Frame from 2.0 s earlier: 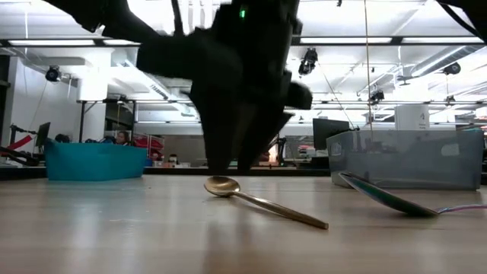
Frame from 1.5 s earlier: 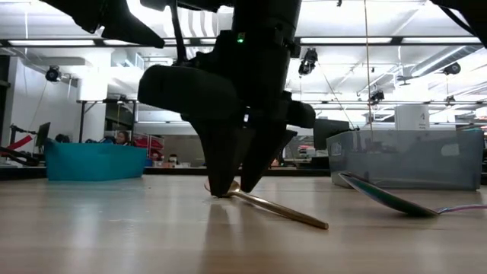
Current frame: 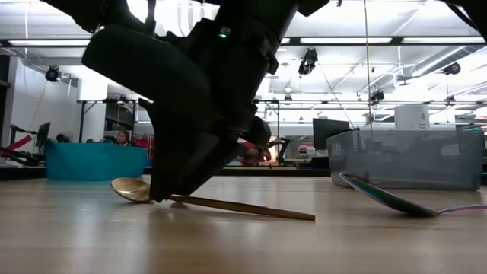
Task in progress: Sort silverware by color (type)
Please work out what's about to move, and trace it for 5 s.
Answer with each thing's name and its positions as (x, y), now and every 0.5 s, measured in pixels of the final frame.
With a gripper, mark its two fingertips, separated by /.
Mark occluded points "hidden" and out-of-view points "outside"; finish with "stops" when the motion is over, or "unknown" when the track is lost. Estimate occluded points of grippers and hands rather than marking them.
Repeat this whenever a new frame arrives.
gold spoon: (210, 202) (205, 200) (203, 184) (216, 114) (316, 77) (362, 102) (388, 146) hidden hidden hidden hidden
robot's right gripper: (166, 204)/(182, 202) outside (173, 216)/(173, 215) (198, 113)/(198, 113) (298, 83)/(298, 83) (349, 105)/(348, 105) (374, 143)/(374, 143) (379, 164)/(378, 163) (378, 164)/(377, 164) (378, 164)/(377, 163) (362, 148)/(360, 146)

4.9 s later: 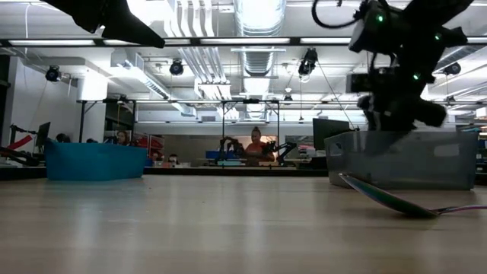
iridescent spoon: (435, 209) (435, 209) (435, 209) (435, 209) (435, 209) (437, 209) (439, 210) (413, 181) (346, 106) (278, 30) (254, 16)
robot's left gripper: (161, 42)/(164, 44) (161, 48)/(163, 42) (178, 53)/(176, 36) (208, 25)/(208, 9) (213, 17)/(214, 0) (213, 16)/outside (213, 16)/outside (212, 17)/outside (213, 16)/outside outside (238, 13)/outside
robot's right gripper: (373, 159)/(370, 156) (321, 81)/(321, 82) (360, 53)/(358, 55) (398, 26)/(384, 42) outside/(448, 144) outside/(460, 229) outside/(467, 243) (439, 154)/(437, 154) outside outside outside

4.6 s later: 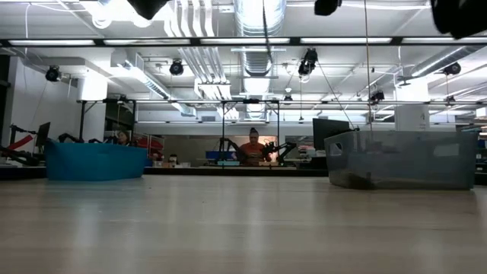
iridescent spoon: (265, 15) (251, 16) (237, 17) (186, 29) (172, 23) (174, 8) (187, 5) (194, 13) (198, 27) (202, 40) (210, 50)
robot's left gripper: outside (240, 15)/(251, 3) (251, 5)/(251, 5) outside outside outside outside outside outside (227, 8)/(227, 8) (219, 17)/(224, 13)
robot's right gripper: outside outside outside outside outside outside outside (179, 9)/(179, 9) (190, 42)/(191, 44) (192, 32)/(192, 32) (195, 36)/(195, 36)

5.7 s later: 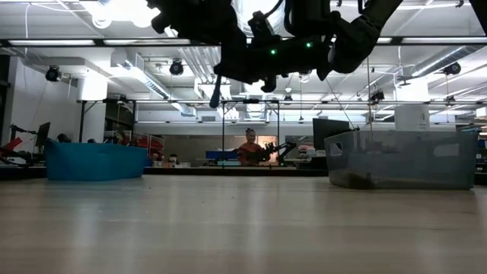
iridescent spoon: (221, 63) (221, 64) (220, 64) (212, 65) (196, 66) (179, 67) (145, 85) (110, 103) (98, 120) (86, 137) hidden
robot's left gripper: (217, 43)/(228, 42) (222, 44)/(230, 44) (223, 46)/(227, 46) (225, 49)/(226, 49) (218, 47)/(218, 47) (188, 59)/(188, 59) (140, 91)/(140, 91) (120, 102)/(120, 102) (107, 120)/(107, 120) (97, 139)/(97, 139) (97, 142)/(97, 142)
robot's right gripper: (215, 71)/(215, 71) (213, 71)/(213, 71) (213, 71)/(213, 71) (213, 72)/(213, 72) (212, 73)/(215, 74) (218, 69)/(225, 71) (230, 70)/(236, 71) (247, 74)/(251, 75) (251, 78)/(254, 78) stops

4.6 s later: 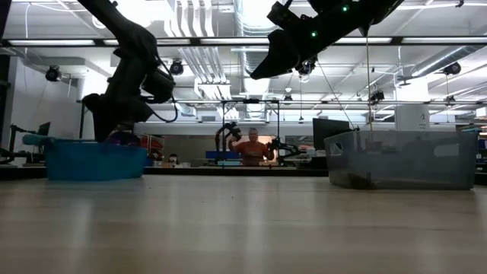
robot's left gripper: (96, 141)/(96, 141) (98, 143)/(98, 143) (100, 138)/(103, 138) (97, 123)/(99, 123) (172, 47)/(173, 43) (153, 34)/(152, 30) (147, 49)/(145, 48) (155, 45)/(155, 45) (137, 53)/(137, 53) (126, 55)/(126, 55) (124, 64)/(124, 64)
robot's right gripper: (251, 78)/(254, 78) (251, 78)/(254, 78) (251, 78)/(254, 78) (252, 80)/(255, 80) (252, 80)/(254, 79) (256, 70)/(255, 76) (266, 54)/(263, 61) (278, 49)/(275, 54) (307, 60)/(304, 65) (328, 51)/(324, 55) (361, 59)/(356, 63)

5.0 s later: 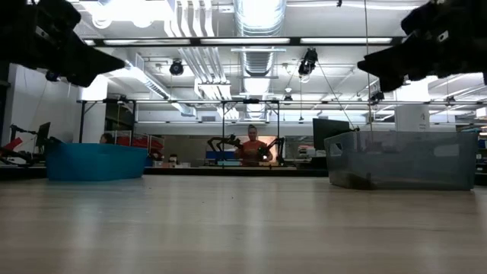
robot's left gripper: (124, 64)/(124, 64) (121, 66)/(121, 66) (126, 76)/(126, 76) stops
robot's right gripper: (361, 59)/(356, 63) (373, 86)/(370, 89) (375, 82)/(372, 84) (375, 63)/(371, 66) (375, 67)/(372, 70) (371, 93)/(371, 93) (373, 89)/(372, 90) (372, 90)/(372, 93) (371, 95)/(371, 97) stops

